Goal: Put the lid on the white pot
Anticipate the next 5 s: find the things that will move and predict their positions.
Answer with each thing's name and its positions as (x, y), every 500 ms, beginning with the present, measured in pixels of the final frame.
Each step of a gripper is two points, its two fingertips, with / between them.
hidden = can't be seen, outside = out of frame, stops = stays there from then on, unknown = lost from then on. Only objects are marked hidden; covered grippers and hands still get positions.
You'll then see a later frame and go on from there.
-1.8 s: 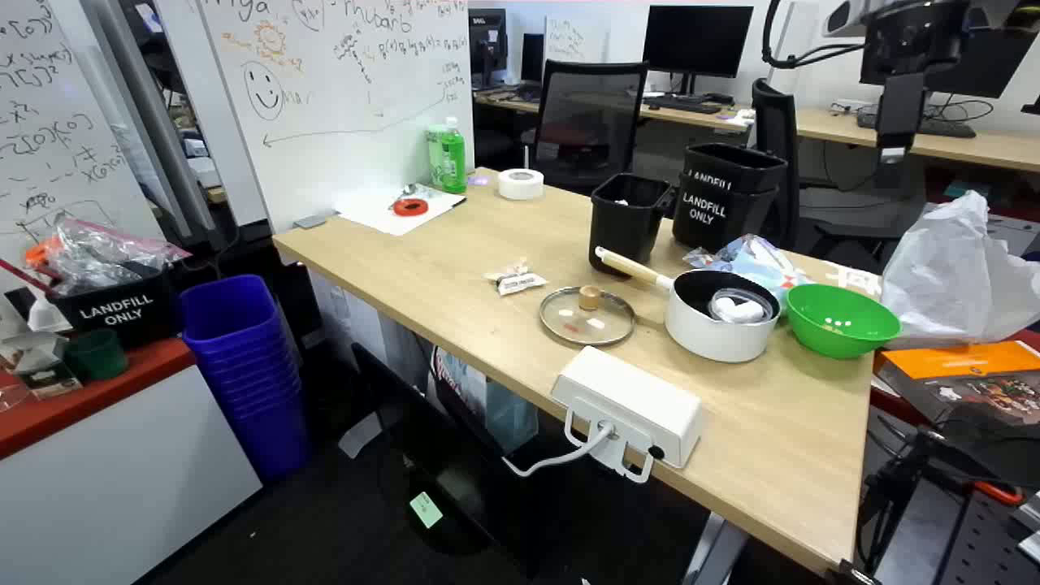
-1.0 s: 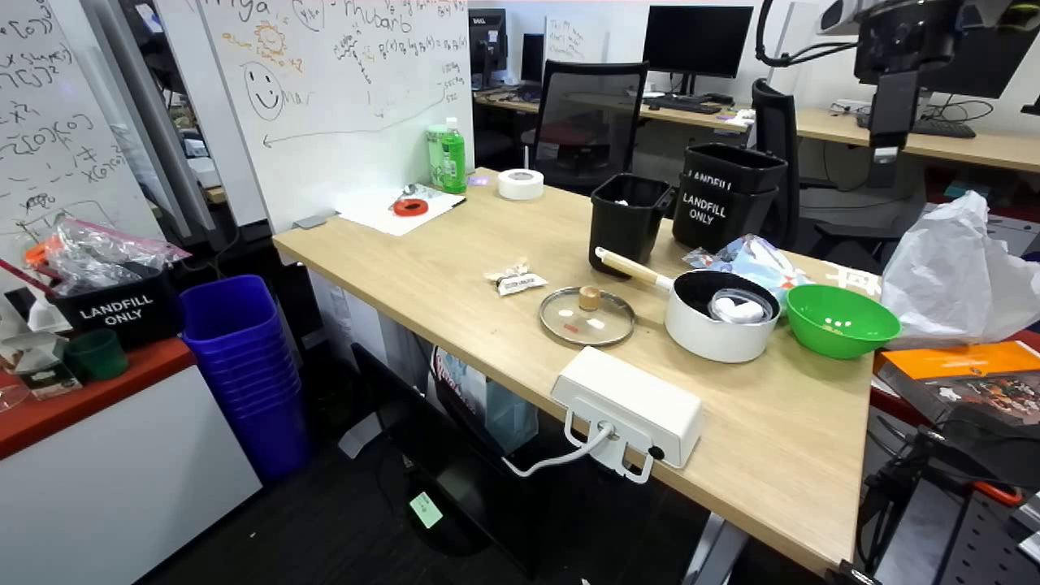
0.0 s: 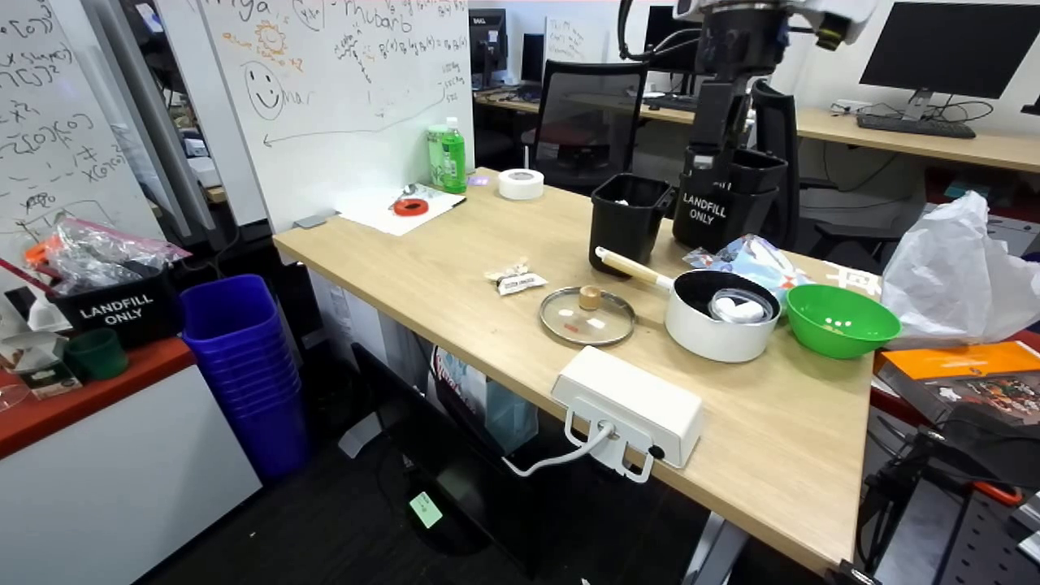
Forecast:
gripper: (713, 181)/(699, 192) (681, 179)/(659, 190) (681, 179)/(659, 190) (668, 195)/(623, 202) (638, 226)/(582, 228) (638, 222)/(582, 223) (628, 245)/(571, 238) (614, 264)/(563, 250) (625, 280)/(575, 267) (625, 293)/(575, 280) (625, 298)/(576, 285)

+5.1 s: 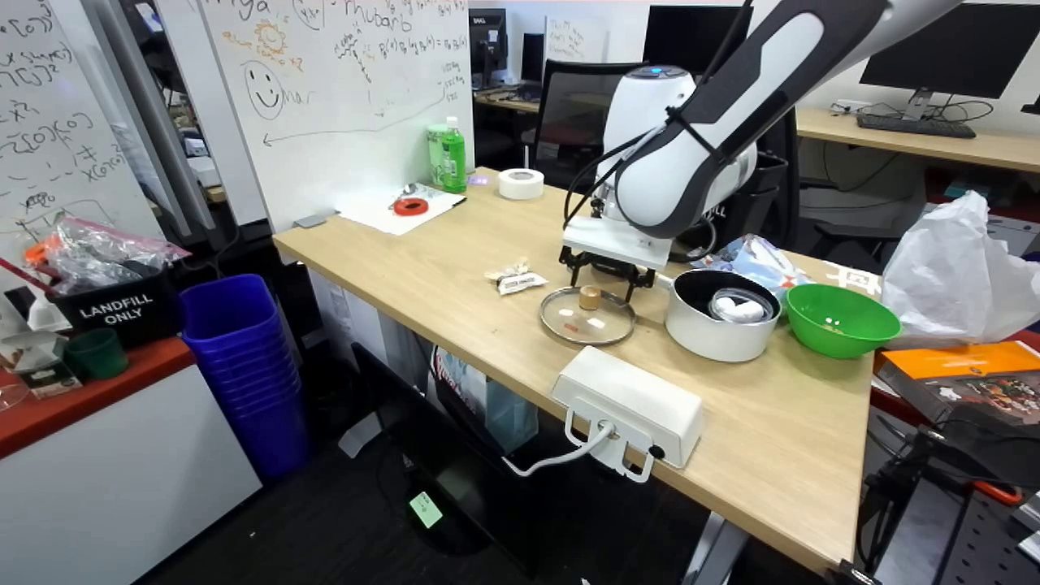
glass lid with wooden knob: (587, 315) (587, 315) (587, 315) (587, 315) (588, 316) (590, 318) (587, 311) (590, 301) (612, 293) (646, 281) (678, 262)
gripper: (625, 298)/(575, 285) (622, 298)/(573, 284) (622, 299)/(573, 285) (617, 304)/(569, 291) (602, 303)/(574, 295) (600, 303)/(580, 297) (600, 299)/(579, 294) (601, 284)/(579, 278) (622, 281)/(599, 274) (663, 267)/(640, 259) (693, 250)/(672, 240)

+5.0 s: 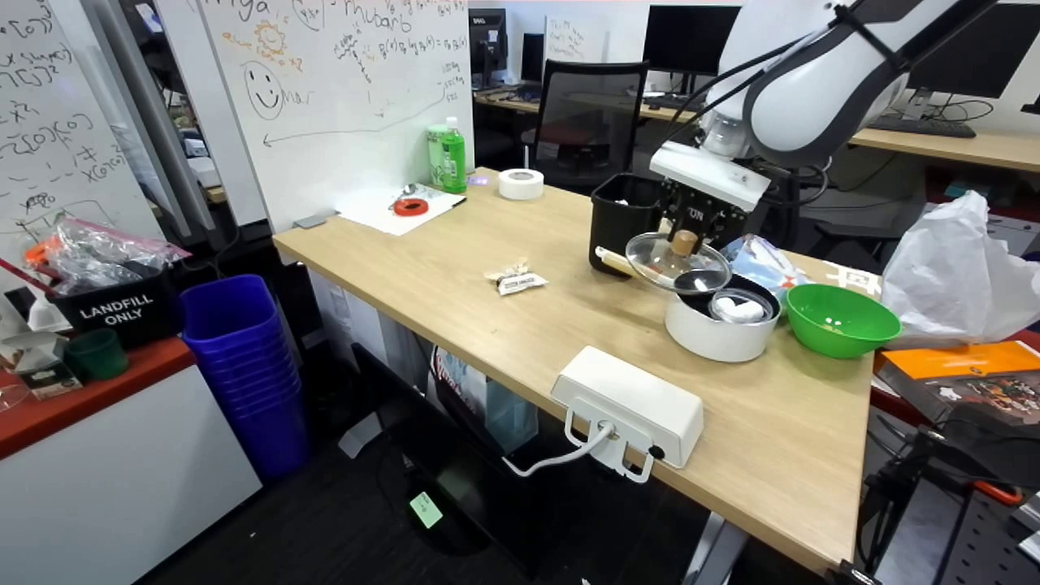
glass lid with wooden knob: (678, 262) (709, 262) (720, 270) (724, 280) stops
gripper: (693, 250)/(672, 240) (727, 250)/(705, 240) (734, 256)/(711, 248) (740, 267)/(717, 259) stops

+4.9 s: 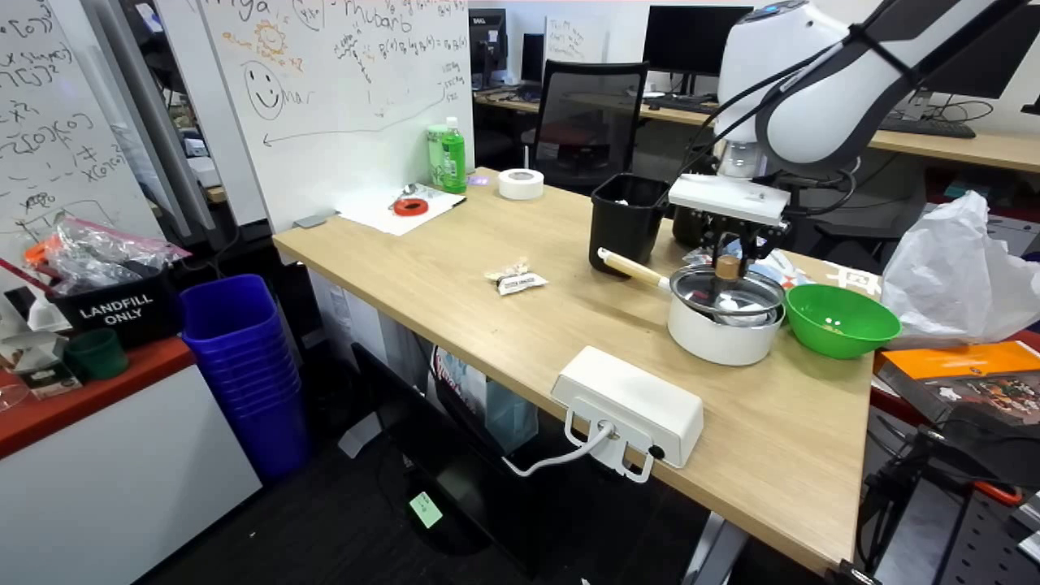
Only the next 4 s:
glass lid with wooden knob: (726, 288) (716, 286) (707, 280) (721, 290) (729, 295) stops
gripper: (740, 272)/(717, 265) (730, 272)/(707, 264) (723, 268)/(702, 258) (737, 276)/(715, 266) (746, 281)/(723, 270) stops

